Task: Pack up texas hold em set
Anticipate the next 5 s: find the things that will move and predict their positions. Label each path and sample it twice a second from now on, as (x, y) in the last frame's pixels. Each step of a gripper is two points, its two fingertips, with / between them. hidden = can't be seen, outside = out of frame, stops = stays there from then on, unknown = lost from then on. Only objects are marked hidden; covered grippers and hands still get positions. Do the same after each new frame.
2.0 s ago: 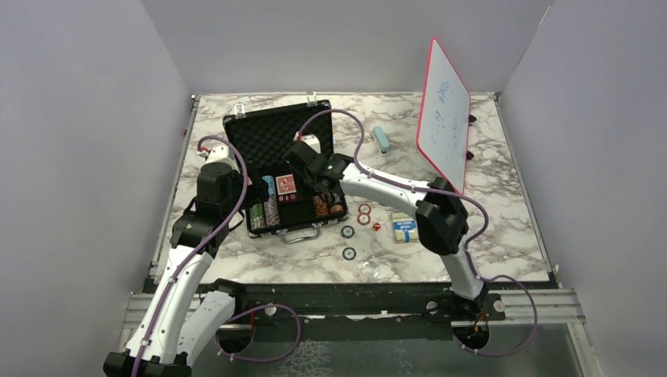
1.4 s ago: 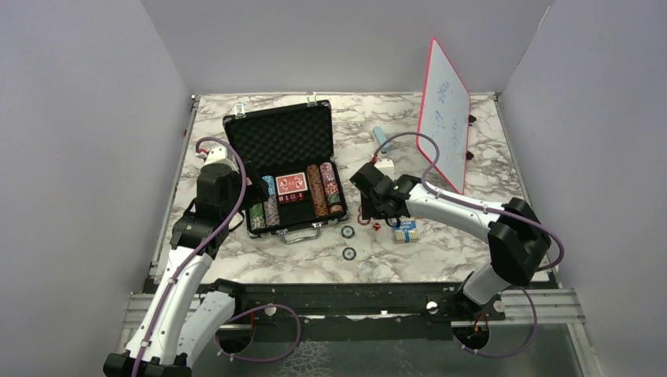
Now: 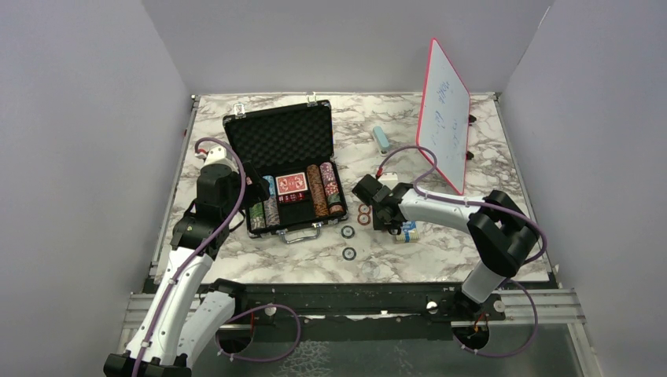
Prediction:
red die: hidden (382, 228) (382, 228) (382, 228) hidden hidden hidden hidden hidden (298, 196) (298, 196)
robot's right gripper: (382, 226)/(388, 226) (381, 222)/(389, 222) (381, 223)/(389, 223) (384, 223)/(387, 223) (354, 201)/(357, 200) (308, 193)/(312, 192) (305, 191)/(308, 191) (305, 192)/(308, 192) (303, 193)/(309, 192) (301, 190)/(309, 188) (310, 191)/(317, 189)

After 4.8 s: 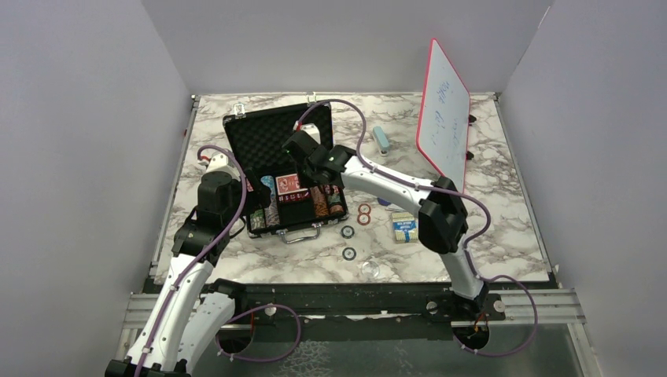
dark green poker chip: (347, 231) (347, 231) (347, 231) (347, 231) (347, 231) hidden hidden hidden (342, 205) (340, 202) hidden
robot's left gripper: (247, 195)/(269, 188) (255, 195)/(276, 188) (257, 202)/(276, 192) (257, 204)/(275, 194) (260, 206)/(278, 197) (260, 209)/(279, 200) (262, 210)/(281, 201) (293, 211)/(307, 207) (332, 218)/(342, 220) (341, 205)/(346, 207) (341, 202)/(341, 202)
robot's right gripper: (302, 182)/(308, 181) (345, 208)/(359, 205) (364, 225)/(381, 221) (357, 232)/(374, 227) (346, 232)/(363, 226) (342, 235)/(358, 228) (346, 232)/(354, 229) (348, 215)/(358, 215) (341, 199)/(349, 204) (342, 197)/(349, 203) (340, 192)/(357, 204)

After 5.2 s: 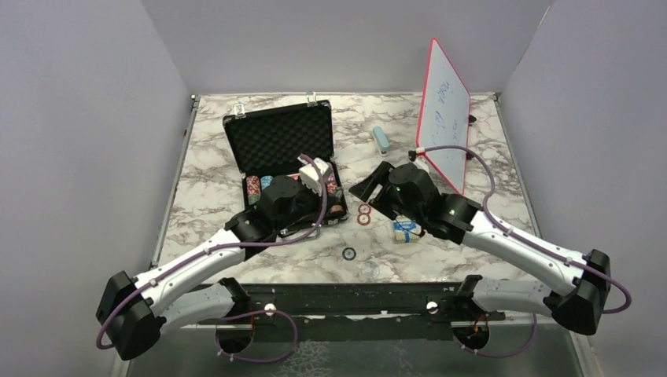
robot's left gripper: (338, 198)/(338, 198) (336, 198)/(336, 198) (338, 201)/(338, 201) (337, 199)/(337, 199) (337, 198)/(337, 198) (338, 202)/(338, 202) (337, 200)/(337, 201) (337, 203)/(337, 203) (333, 200)/(335, 204) (325, 181)/(333, 191) (289, 188)/(311, 191)
robot's right gripper: (352, 189)/(369, 201) (377, 214)/(394, 222) (382, 222)/(399, 229) (381, 222)/(398, 230) (380, 224)/(397, 231) (380, 224)/(397, 232) (379, 225)/(397, 232) (380, 225)/(397, 232) (379, 225)/(397, 232) (366, 229)/(386, 231) (342, 252)/(363, 245)

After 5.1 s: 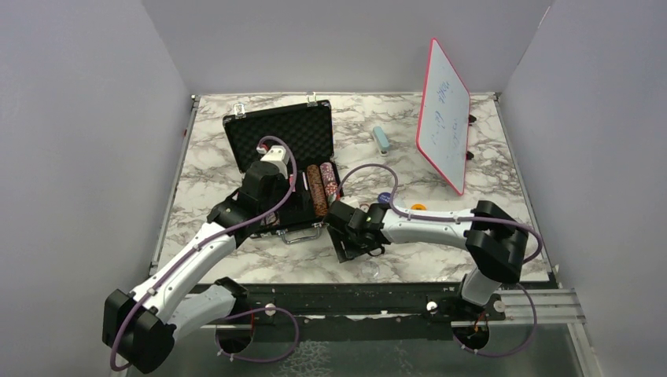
dark green poker chip: hidden (349, 253) (349, 253) (349, 253) hidden (351, 219) (348, 216) (343, 214) (342, 217) hidden hidden
robot's left gripper: (286, 193)/(308, 194) (285, 199)/(307, 198) (286, 199)/(307, 198) (288, 208)/(308, 206) (309, 225)/(327, 225) (336, 224)/(347, 227) (345, 217)/(347, 218) (343, 211)/(343, 211) (337, 206)/(337, 206) stops
robot's right gripper: (343, 257)/(363, 249) (345, 256)/(359, 251) (341, 254)/(354, 249) (343, 252)/(355, 248) (346, 230)/(359, 230) (347, 213)/(358, 217) (344, 212)/(355, 217) (352, 202)/(370, 207) (373, 218)/(391, 224) stops

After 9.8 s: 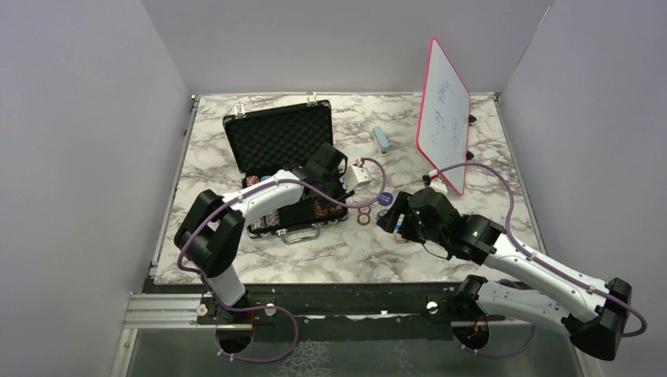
dark green poker chip: (381, 216) hidden hidden hidden (381, 216) (380, 216) (375, 217) (364, 211) (354, 206) hidden hidden
robot's left gripper: (334, 199)/(337, 205) (319, 166)/(332, 175) (315, 177)/(332, 181) (316, 179)/(332, 183) (316, 181)/(333, 184) (322, 194)/(345, 194) (352, 223)/(364, 222) (361, 218)/(366, 217) (361, 212)/(361, 212) (322, 186)/(322, 186) (324, 192)/(324, 192)
robot's right gripper: (379, 221)/(398, 228) (371, 222)/(391, 221) (378, 216)/(388, 215) (374, 217)/(391, 215) (376, 212)/(386, 211) (378, 214)/(388, 213) (371, 212)/(381, 213) (363, 211)/(372, 213) (359, 206)/(374, 210) (349, 201)/(360, 202) (337, 203)/(345, 204)

